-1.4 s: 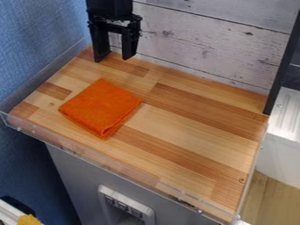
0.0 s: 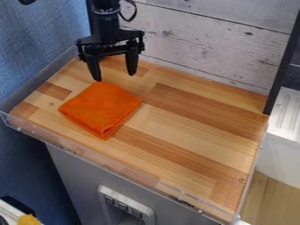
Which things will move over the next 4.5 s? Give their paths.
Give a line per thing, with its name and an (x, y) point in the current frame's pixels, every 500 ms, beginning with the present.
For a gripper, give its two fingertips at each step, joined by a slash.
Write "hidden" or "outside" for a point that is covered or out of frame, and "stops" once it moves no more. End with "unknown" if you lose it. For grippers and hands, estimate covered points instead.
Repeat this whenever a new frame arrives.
folded orange cloth: (101, 108) (101, 108) (101, 108) (101, 108) (101, 108) (101, 108) (112, 108) (122, 108) (126, 110) (127, 111)
black robot gripper: (98, 81)/(132, 75) (96, 86)/(119, 82) (95, 91)/(106, 89) (97, 97)/(103, 96) (100, 104)/(107, 103) (105, 111)/(111, 110) (115, 113)/(121, 113) (120, 114)/(127, 115) (121, 107)/(130, 109) (117, 86)/(139, 93)

